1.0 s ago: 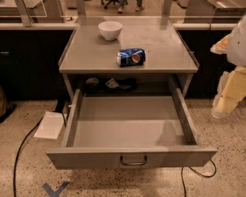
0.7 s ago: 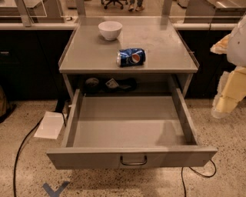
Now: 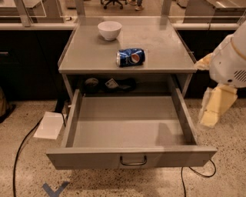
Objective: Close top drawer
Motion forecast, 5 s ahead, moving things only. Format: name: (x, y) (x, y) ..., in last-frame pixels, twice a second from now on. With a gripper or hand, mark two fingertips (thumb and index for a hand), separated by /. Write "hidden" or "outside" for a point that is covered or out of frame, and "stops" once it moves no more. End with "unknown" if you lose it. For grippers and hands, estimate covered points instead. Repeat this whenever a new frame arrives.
white robot gripper with yellow fingers: (195, 66)/(204, 127) (178, 89)/(189, 148) (164, 108)/(177, 166) (158, 118)/(173, 179) (154, 126)/(169, 186) (150, 132)/(167, 192) (147, 138)/(165, 195) (142, 154)/(161, 195) (141, 163)/(161, 195) (143, 160)/(161, 195) (146, 153)/(161, 195)

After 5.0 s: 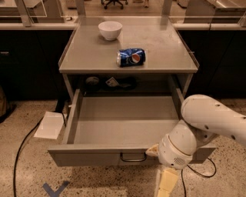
grey drawer with metal handle: (130, 122) (130, 121) (130, 116) (129, 112) (129, 112) (129, 106) (128, 104) (128, 104) (128, 104) (128, 98) (128, 96)
white robot gripper with yellow fingers: (146, 153)/(161, 195) (146, 152)/(160, 195) (149, 142)/(160, 188) (151, 134)/(159, 178) (149, 135)/(156, 176) (161, 122)/(165, 161) (165, 118)/(167, 156) (154, 122)/(158, 160) (149, 125)/(153, 161) (152, 113)/(154, 148) (153, 110)/(155, 144)
human hand on the right: outside outside outside outside outside outside (143, 2)/(145, 3) (146, 4)/(148, 6) (151, 12)/(153, 15) (126, 12)/(128, 16) (122, 11)/(124, 13)

